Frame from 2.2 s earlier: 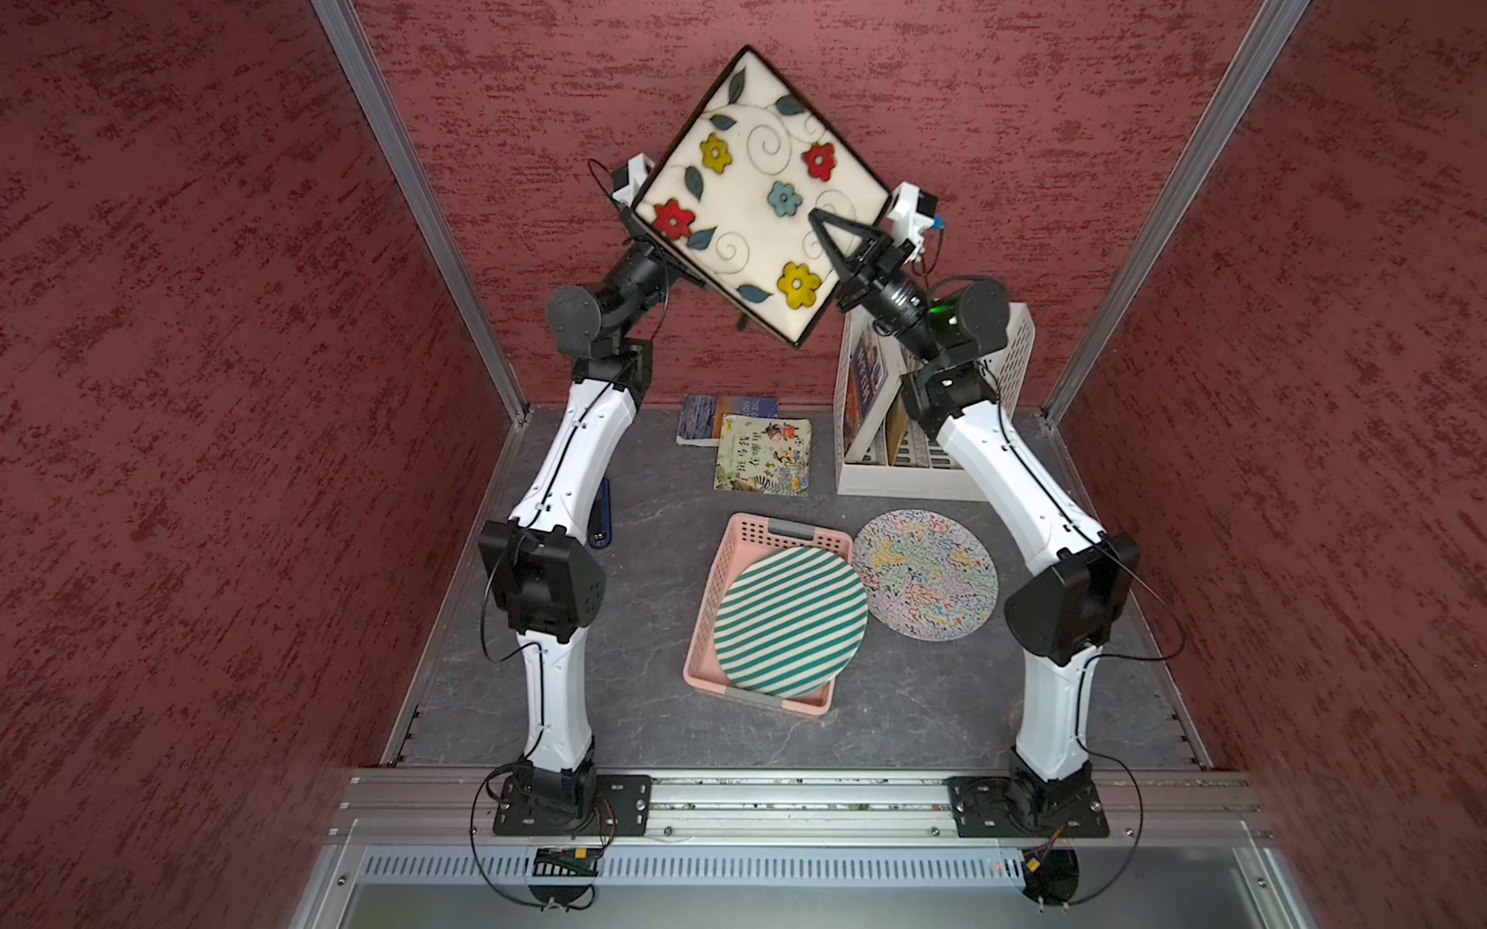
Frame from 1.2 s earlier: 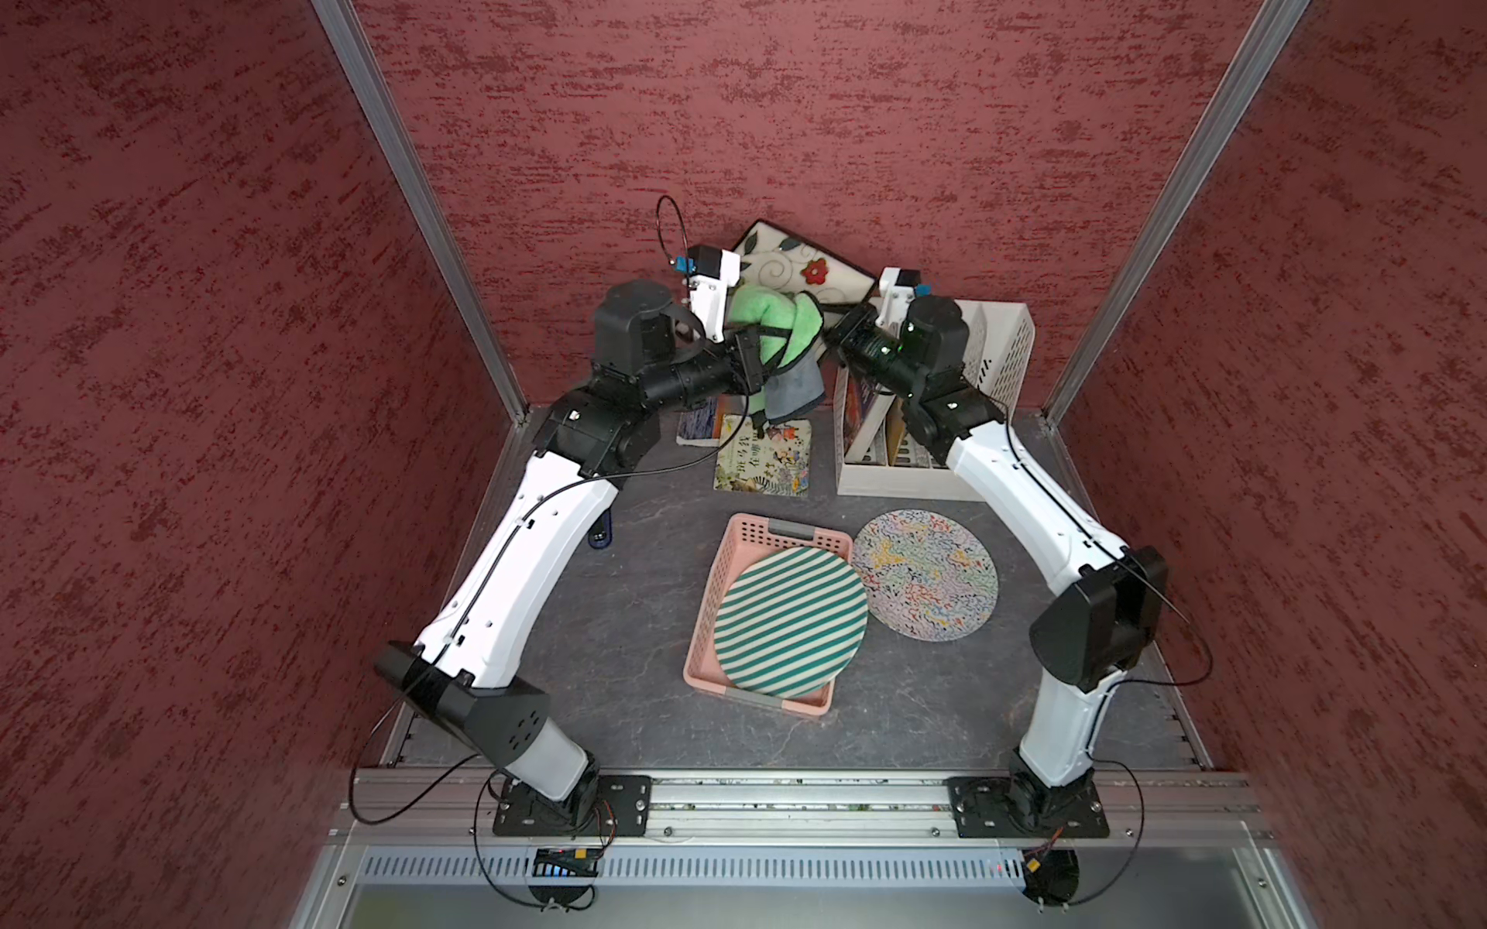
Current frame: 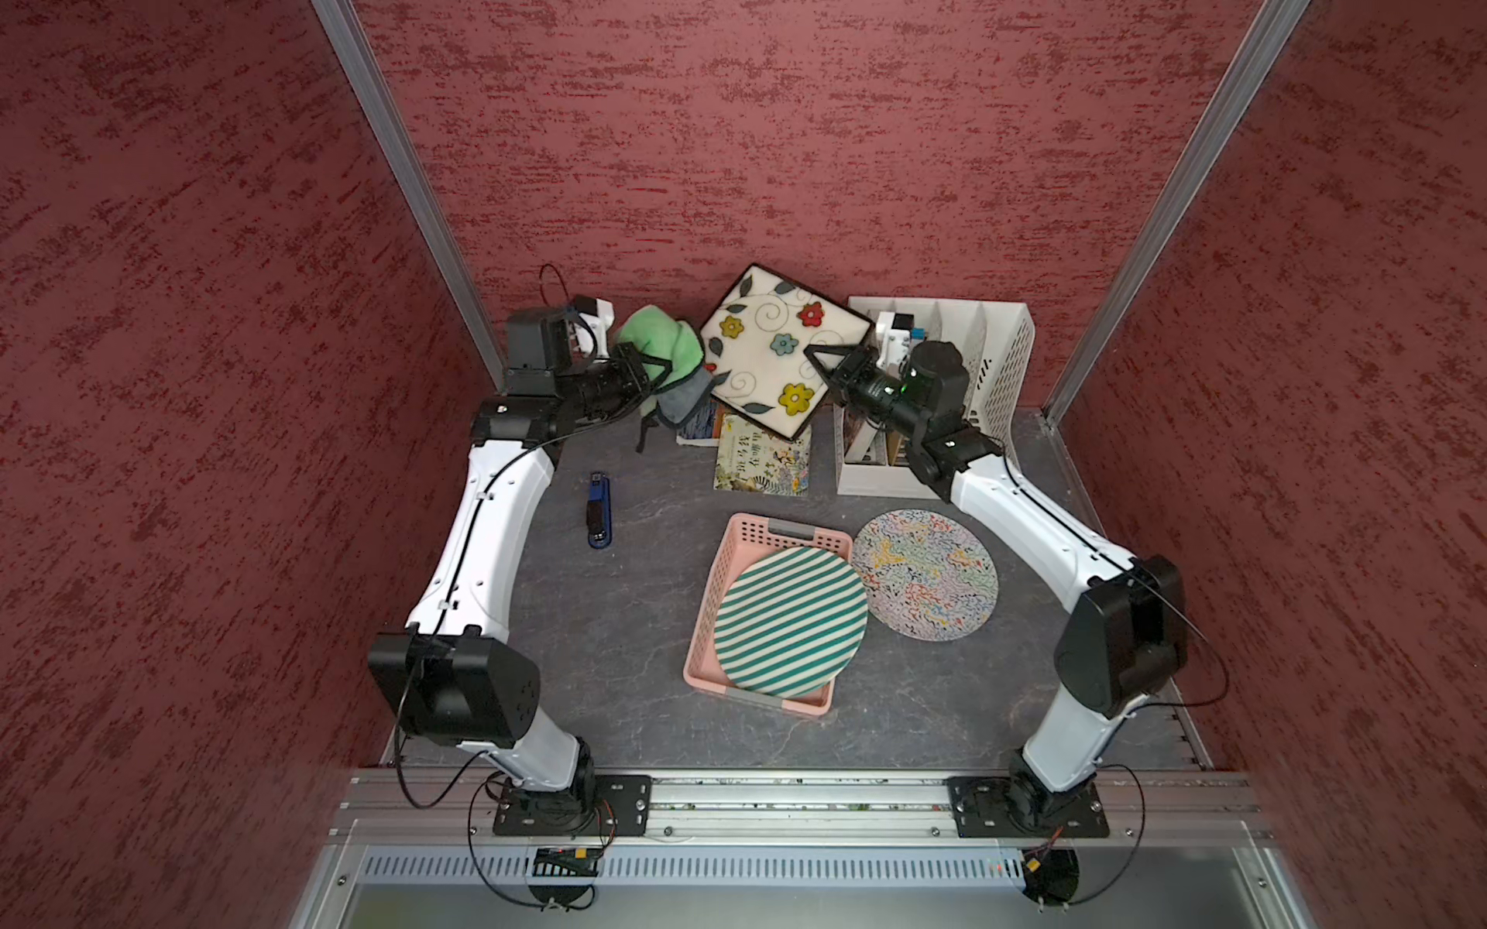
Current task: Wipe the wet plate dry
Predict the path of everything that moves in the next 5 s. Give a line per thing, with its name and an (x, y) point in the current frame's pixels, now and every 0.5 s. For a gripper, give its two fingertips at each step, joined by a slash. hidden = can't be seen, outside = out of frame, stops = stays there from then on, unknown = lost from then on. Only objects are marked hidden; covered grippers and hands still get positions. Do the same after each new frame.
square floral plate: (778, 351) (958, 486) (963, 566) (931, 577) stops
green and grey cloth: (667, 362) (656, 364) (671, 371) (676, 397) (677, 432) stops
robot's left gripper: (670, 369)/(672, 367) (647, 350)/(649, 348) (678, 358)/(680, 357) (679, 384)/(681, 383) (678, 422)/(680, 421) stops
robot's right gripper: (813, 345)/(815, 351) (1015, 498)/(1018, 506) (973, 575)/(977, 583) (960, 584)/(981, 613) (897, 555)/(930, 582) (828, 609)/(851, 621) (835, 616)/(850, 625) (840, 609)/(845, 612) (838, 612)/(842, 613) (843, 608)/(845, 609) (832, 594)/(835, 595)

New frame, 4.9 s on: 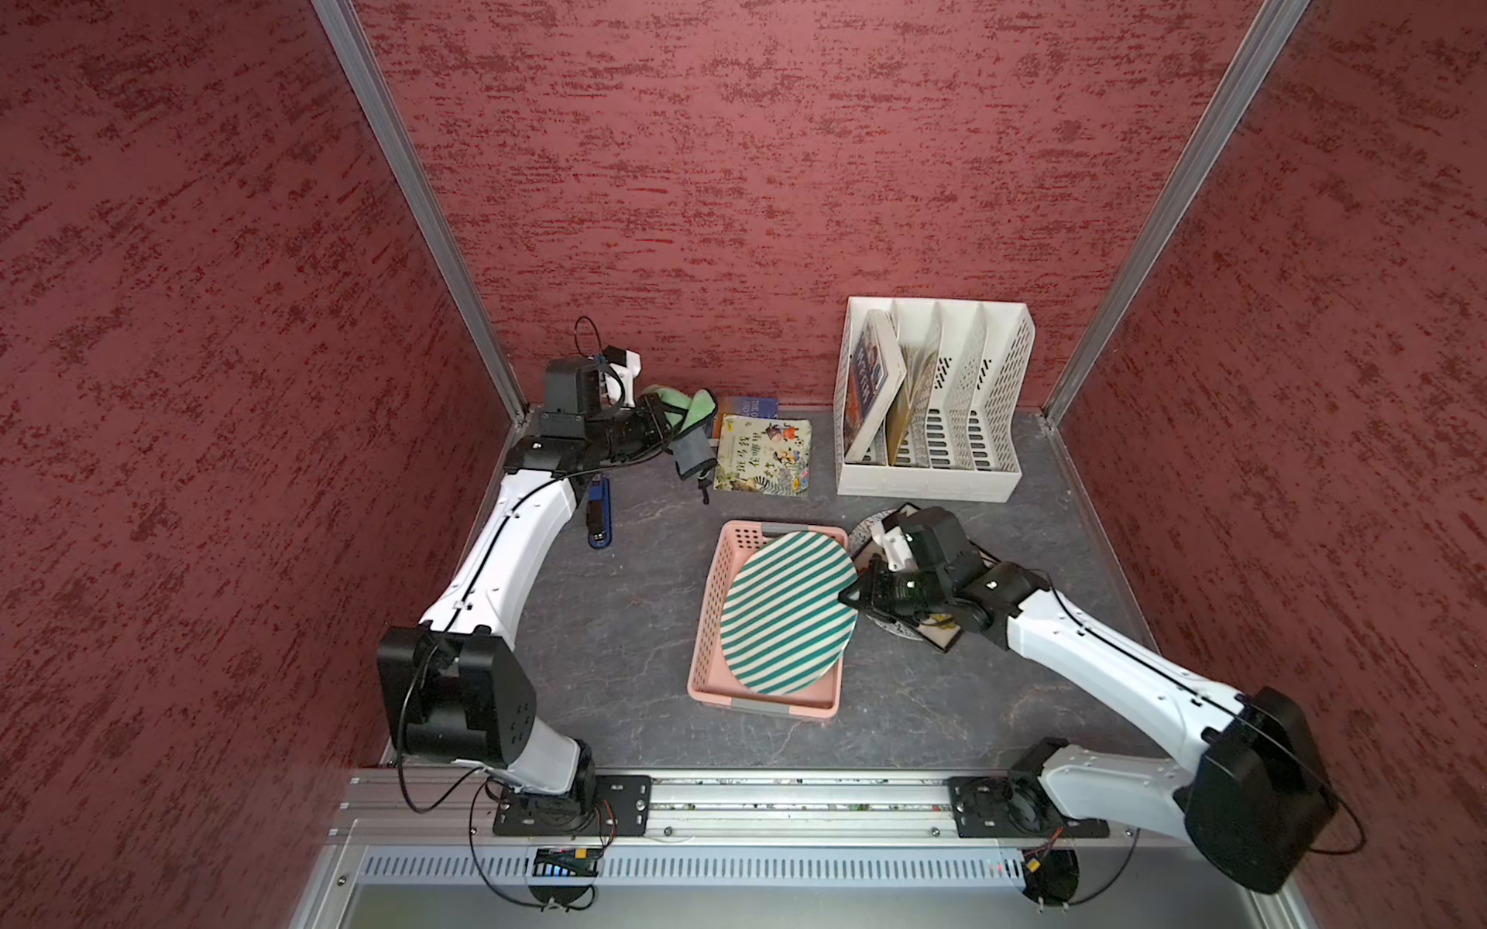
green striped round plate: (788, 611) (769, 585) (753, 475) (737, 366) (710, 340) (701, 339) (832, 167) (737, 160) (623, 167) (707, 157) (678, 222)
green and grey cloth: (683, 427) (683, 427) (674, 400) (664, 372) (724, 363) (733, 335) (662, 288) (662, 221) hidden (720, 221) hidden
robot's left gripper: (687, 417)/(688, 415) (686, 417)/(688, 416) (734, 355)/(736, 355) (691, 384)/(694, 383) (740, 365)/(742, 365) (700, 330)/(702, 329) (679, 272)/(680, 270) (655, 178)/(652, 175) (712, 168)/(708, 165) (654, 165)/(650, 161) (716, 175)/(713, 172)
robot's right gripper: (838, 600)/(840, 601) (818, 570)/(820, 570) (806, 399)/(808, 400) (792, 352)/(794, 354) (759, 367)/(761, 369) (769, 365)/(770, 366) (892, 214)/(893, 217) (829, 221)/(828, 224) (743, 221)/(742, 223) (807, 219)/(806, 221) (763, 193)/(761, 195)

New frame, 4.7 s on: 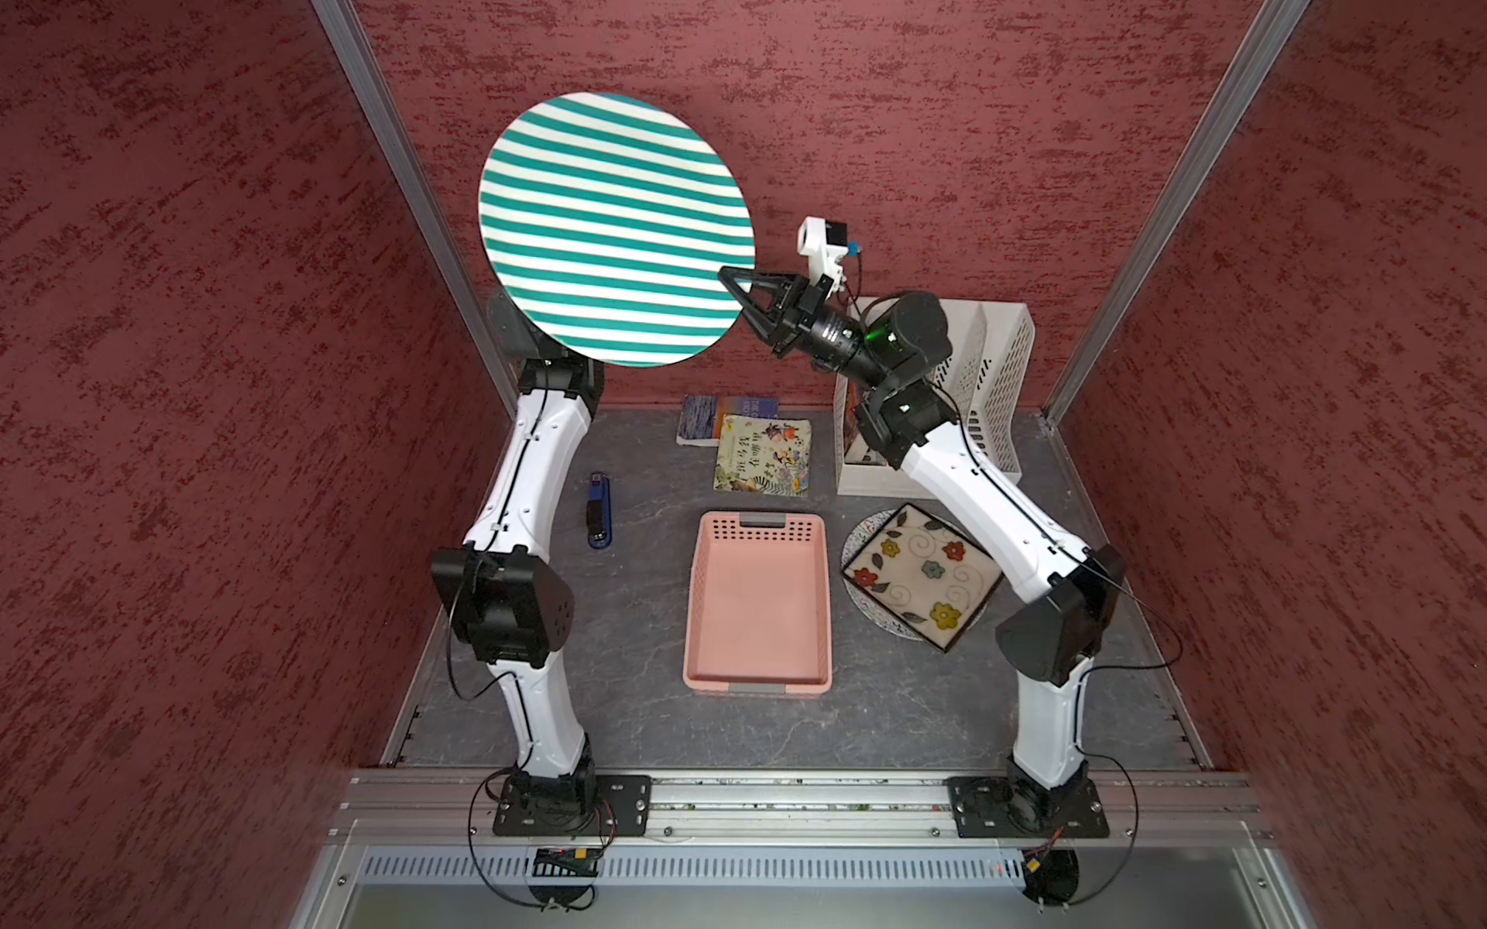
green striped round plate: (618, 228) (717, 218) (775, 226) (719, 295) (675, 374) (695, 313) (762, 181) (670, 225) (605, 220) (623, 251) (770, 191)
green and grey cloth: hidden hidden (698, 257) (722, 319) (704, 321) (635, 313) (625, 283) hidden hidden (614, 348) (687, 291)
robot's left gripper: (652, 158)/(649, 155) (709, 193)/(706, 190) (737, 250)/(740, 249) (682, 315)/(685, 314) (754, 322)/(756, 322) (682, 323)/(684, 322) (638, 278)/(637, 275) (633, 196)/(630, 194) (740, 222)/(737, 220) (696, 203)/(693, 201) (686, 266)/(686, 263)
robot's right gripper: (729, 269)/(729, 271) (855, 161)/(854, 163) (822, 267)/(823, 269) (773, 317)/(775, 319) (751, 330)/(753, 332) (720, 355)/(722, 356) (851, 206)/(851, 208) (774, 275)/(773, 277) (810, 180)/(809, 182) (705, 255)/(705, 256) (838, 257)/(838, 259)

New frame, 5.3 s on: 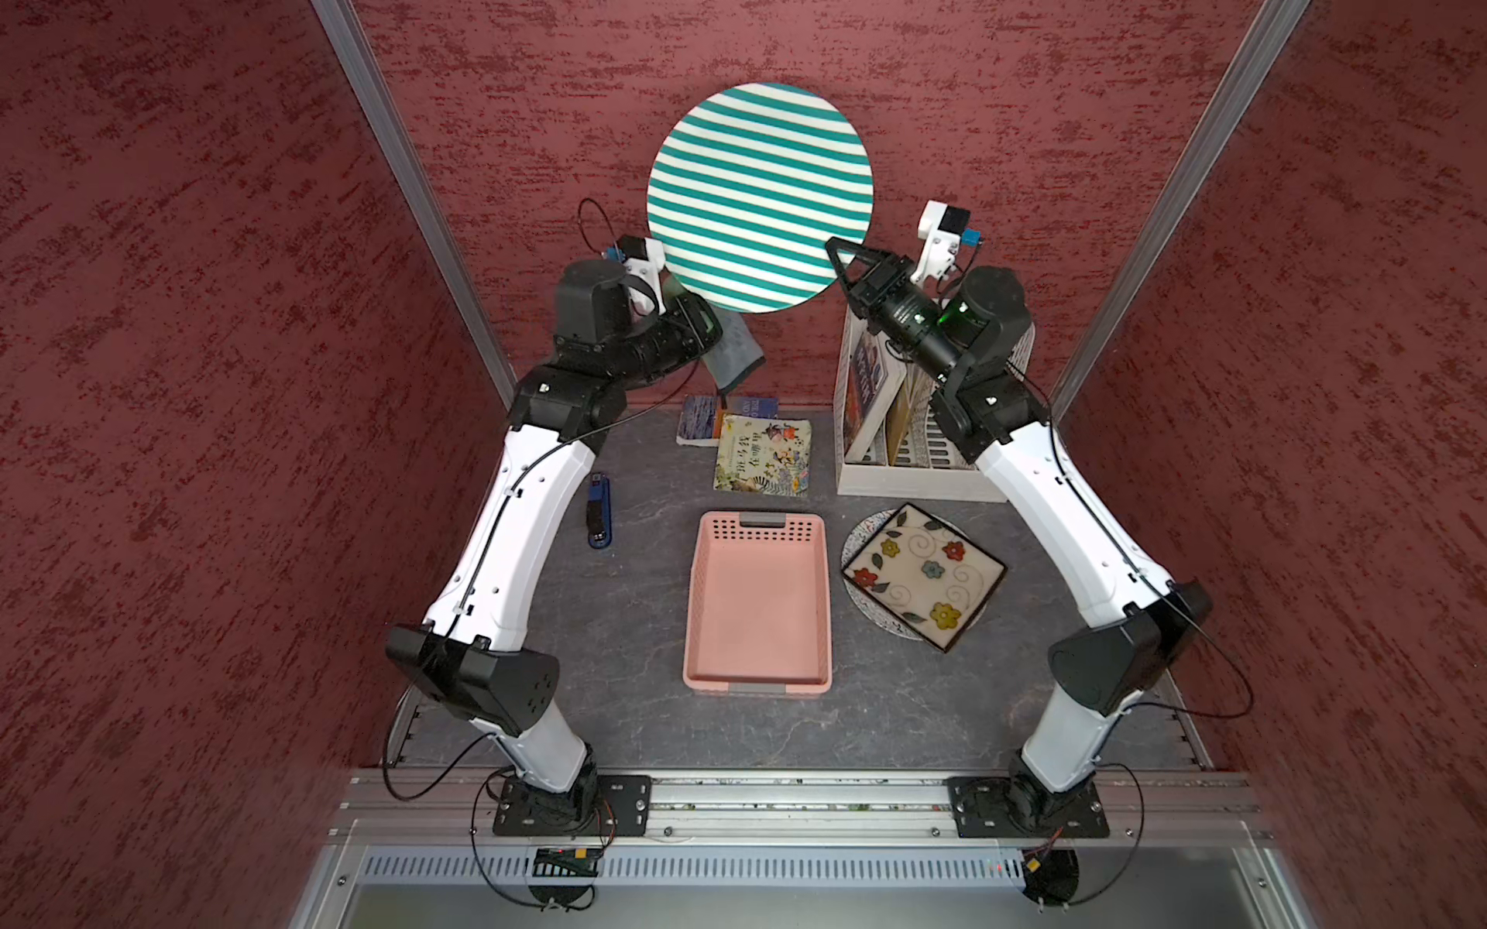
green striped round plate: (760, 197) (744, 254) (732, 317) (769, 328) (921, 458) (946, 528) (920, 557) (922, 583) stops
green and grey cloth: (711, 334) (724, 365) (705, 387) (729, 395) (669, 424) (653, 430) (653, 430) (658, 453) (681, 492) stops
robot's left gripper: (725, 313)/(728, 311) (748, 392)/(751, 392) (721, 359)/(724, 359) (745, 360)/(748, 360) (645, 396)/(648, 395) (647, 406)/(649, 405) (646, 407)/(648, 406) (655, 430)/(658, 429) (619, 461)/(669, 438) (576, 543)/(630, 530) (587, 514)/(640, 511)
robot's right gripper: (827, 245)/(828, 247) (841, 265)/(842, 268) (792, 334)/(793, 335) (828, 347)/(830, 348) (1006, 489)/(1007, 491) (982, 571)/(984, 574) (959, 591)/(964, 602) (987, 582)/(1013, 615) (996, 513)/(1046, 555) (965, 528)/(1023, 543) (967, 497)/(1031, 508)

